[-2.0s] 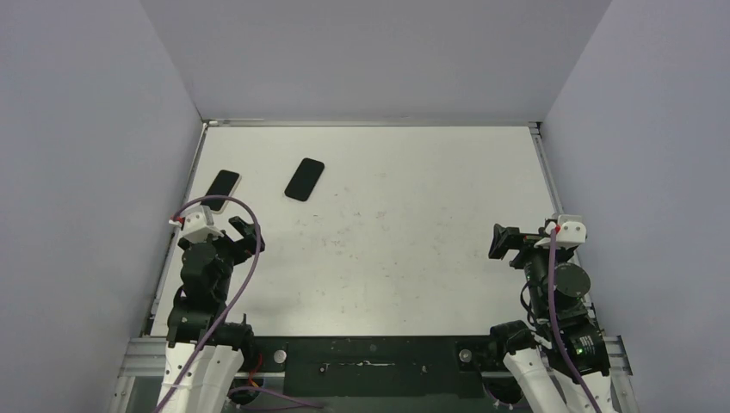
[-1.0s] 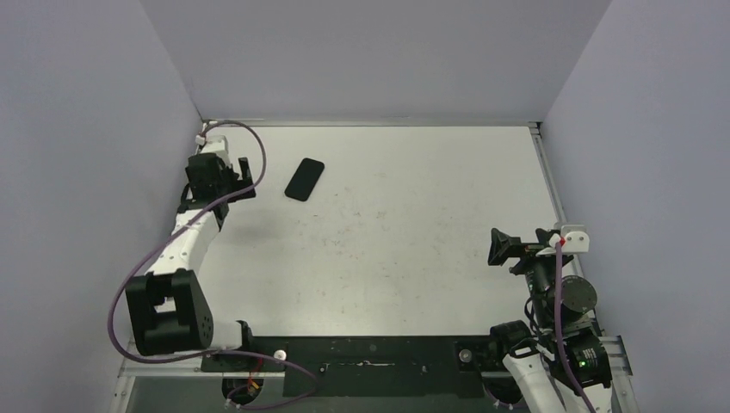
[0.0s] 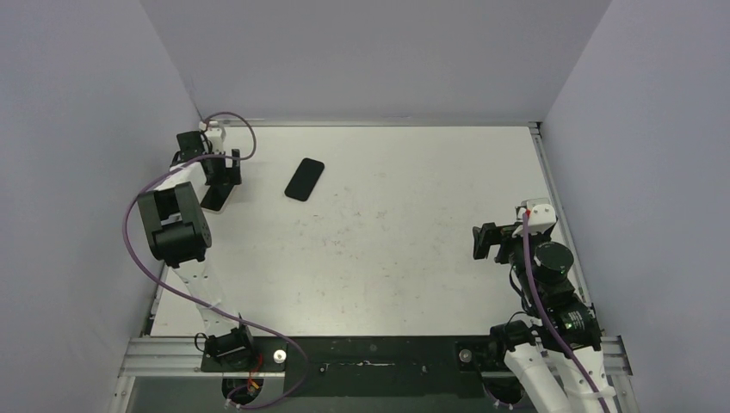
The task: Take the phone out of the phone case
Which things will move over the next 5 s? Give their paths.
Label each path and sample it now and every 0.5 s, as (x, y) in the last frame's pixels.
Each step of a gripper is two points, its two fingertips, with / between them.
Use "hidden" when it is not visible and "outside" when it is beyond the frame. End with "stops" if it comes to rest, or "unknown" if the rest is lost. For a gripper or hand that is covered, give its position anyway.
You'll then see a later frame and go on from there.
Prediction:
black smartphone: (219, 192) (219, 192) (226, 191) (252, 191) (292, 205) (337, 228) (360, 238) (367, 240) (368, 239) (374, 225) (382, 213)
beige phone case: (219, 192) (219, 192) (226, 191) (252, 191) (292, 205) (337, 228) (360, 238) (367, 240) (368, 239) (374, 225) (382, 213)
robot's left gripper: (211, 180)/(239, 180) (208, 187)/(236, 187) (218, 188)/(240, 190) (241, 191)/(262, 194) (285, 177)/(305, 191) (330, 217)/(340, 242) (360, 222)/(362, 251) (367, 224)/(366, 253) (363, 223)/(365, 252) (346, 205)/(365, 236) (342, 206)/(371, 227)
robot's right gripper: (474, 227)/(515, 222) (471, 228)/(512, 221) (471, 228)/(511, 221) (455, 229)/(491, 220) (439, 231)/(471, 229) (418, 226)/(443, 223) (372, 230)/(391, 225) (373, 241)/(380, 237) (373, 238)/(375, 237) (387, 221)/(389, 221) (395, 212)/(398, 212)

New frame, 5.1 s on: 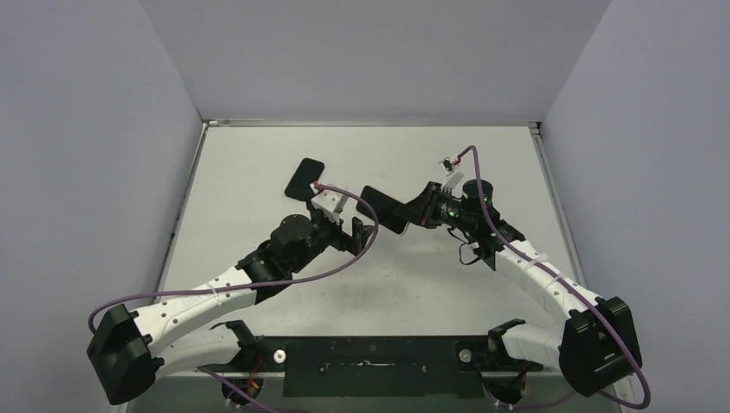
black smartphone: (383, 210) (387, 206) (389, 201) (383, 198) (380, 197) (379, 195) (379, 198) (377, 201) (373, 197) (376, 188) (380, 184)
beige phone case: (383, 210) (387, 206) (389, 201) (383, 198) (380, 197) (379, 195) (379, 198) (377, 201) (373, 197) (376, 188) (380, 184)
robot's left gripper: (343, 207)/(373, 225) (342, 217)/(368, 215) (351, 213)/(369, 202) (367, 208)/(378, 195) (371, 202)/(375, 193) (374, 196)/(375, 194) (376, 193)/(376, 192) (372, 197)/(373, 196) (366, 196)/(366, 195) (371, 185)/(372, 184) (375, 185)/(375, 183)
robot's right gripper: (396, 210)/(399, 210) (399, 205)/(402, 206) (402, 205)/(404, 206) (396, 201)/(398, 202) (396, 204)/(397, 205) (394, 203)/(395, 204) (394, 202)/(395, 203) (393, 204)/(407, 203) (413, 204)/(429, 200) (396, 210)/(406, 206) (387, 213)/(394, 210)

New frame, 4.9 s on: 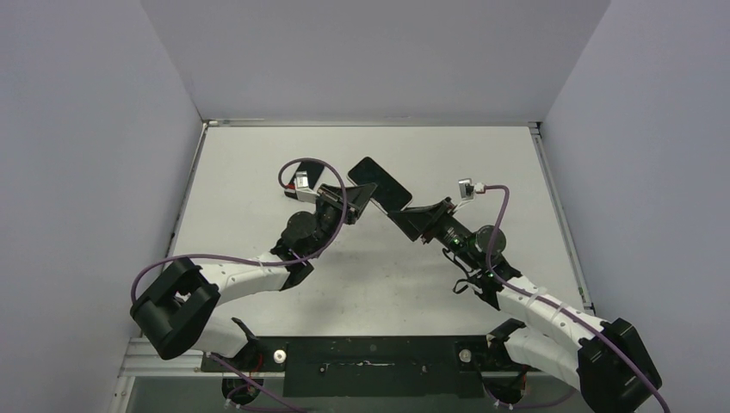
black smartphone: (380, 185) (380, 183) (380, 185) (374, 187) (346, 182) (353, 195) (362, 200) (363, 203) stops
beige phone case: (380, 185) (380, 183) (380, 185) (374, 187) (346, 182) (353, 195) (362, 200) (363, 203) stops
robot's left gripper: (374, 185)/(374, 183) (374, 183)/(374, 181) (375, 186)/(375, 184) (369, 185)/(369, 184) (342, 180)/(342, 178) (348, 192)/(348, 191) (358, 195)/(359, 195) (360, 198)/(361, 198) stops
robot's right gripper: (389, 212)/(396, 209) (389, 210)/(392, 208) (389, 214)/(392, 211) (382, 217)/(385, 213) (386, 226)/(399, 211) (389, 219)/(405, 200) (387, 226)/(399, 205) (377, 241)/(384, 222) (374, 244)/(376, 230) (371, 240)/(372, 231) (370, 240)/(370, 235)

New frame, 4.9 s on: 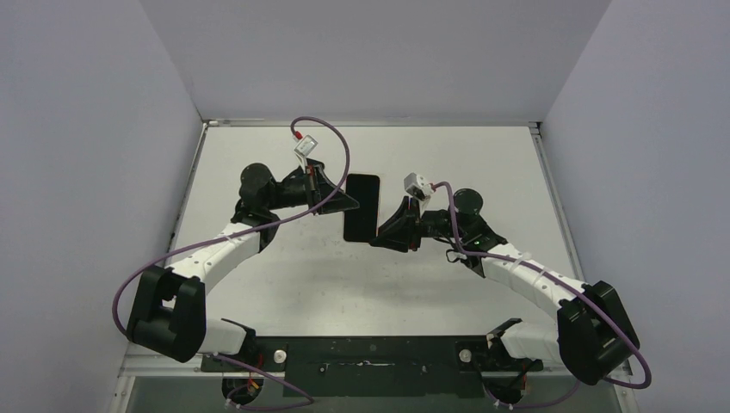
black smartphone: (362, 208) (360, 208) (359, 207) (359, 203) (358, 199) (356, 191) (357, 189) (358, 190) (359, 186) stops
beige phone case: (362, 208) (360, 208) (359, 207) (359, 203) (358, 199) (356, 191) (357, 189) (358, 190) (359, 186) stops
robot's left gripper: (360, 202)/(360, 203) (359, 202)/(359, 202) (359, 199)/(359, 199) (359, 195)/(359, 193) (355, 195)/(355, 193) (351, 185)/(351, 184) (352, 184)/(352, 182) (354, 185)/(354, 184) (356, 180)/(356, 179) stops
robot's right gripper: (370, 240)/(370, 235) (370, 240)/(370, 234) (369, 239)/(369, 232) (368, 233)/(369, 226) (377, 222)/(391, 202) (377, 213)/(388, 208) (376, 212)/(384, 212) (376, 212)/(384, 211) (374, 209)/(382, 209) (372, 208)/(378, 210) (368, 206)/(373, 209)

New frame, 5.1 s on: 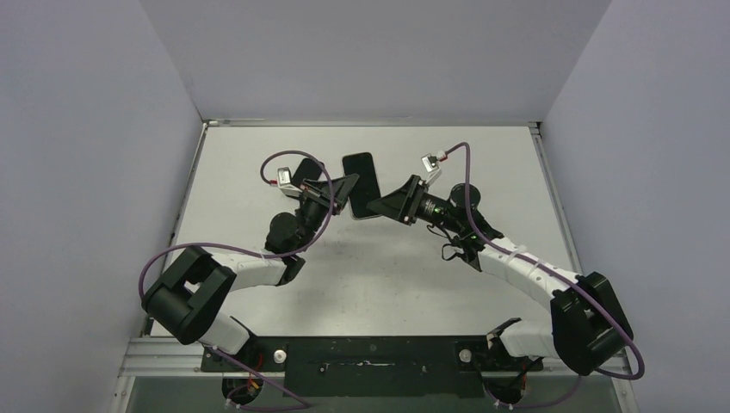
black smartphone: (362, 186) (361, 185) (365, 178) (373, 169) (370, 170) (368, 170) (367, 170) (368, 170) (371, 171) (373, 191) (391, 195)
beige phone case: (362, 186) (361, 185) (365, 178) (373, 169) (370, 170) (368, 170) (367, 170) (368, 169) (369, 163) (358, 147) (371, 195)
robot's left gripper: (359, 177)/(359, 176) (361, 179)/(362, 178) (352, 191)/(356, 192) (348, 200)/(353, 203) (352, 201)/(357, 202) (356, 199)/(361, 199) (361, 191)/(363, 192) (363, 188)/(363, 188) (357, 175)/(358, 175) (349, 165)/(350, 165) (361, 207)/(362, 207)
robot's right gripper: (367, 205)/(371, 207) (370, 202)/(371, 202) (374, 192)/(374, 192) (378, 184)/(379, 185) (375, 186)/(376, 187) (374, 186)/(375, 187) (372, 188)/(373, 188) (372, 188)/(373, 188) (373, 193)/(374, 193) (383, 205)/(384, 206) (395, 210)/(397, 210)

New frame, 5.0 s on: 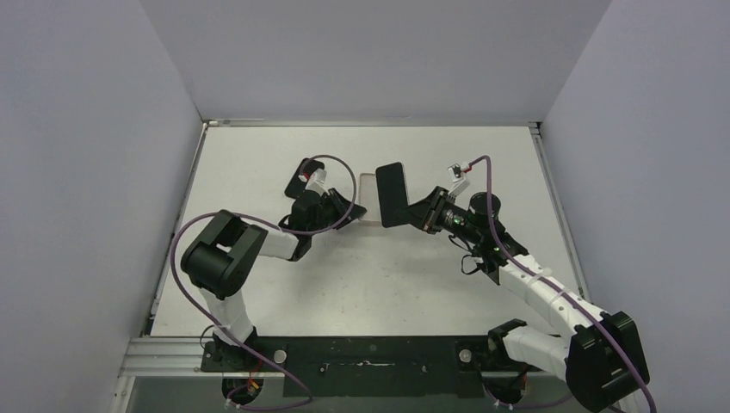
black smartphone: (392, 195) (403, 205) (408, 217) (402, 234) (391, 239) (392, 242) (394, 242) (395, 241) (394, 240) (389, 239) (388, 236)
beige phone case: (372, 199) (386, 195) stops
robot's left gripper: (363, 209)/(364, 208) (381, 205)/(383, 204) (377, 202)/(388, 196) (338, 203)/(361, 194) (287, 206)/(318, 201) (267, 214)/(301, 213) (259, 208)/(296, 208) stops
robot's right gripper: (397, 211)/(398, 211) (405, 220)/(407, 221) (410, 231)/(412, 231) (403, 248)/(405, 250) (392, 250)/(394, 252) (394, 249)/(396, 252) (389, 246)/(401, 255) (387, 251)/(414, 255) (381, 257)/(411, 253) (383, 255)/(408, 251) (380, 252)/(411, 247)

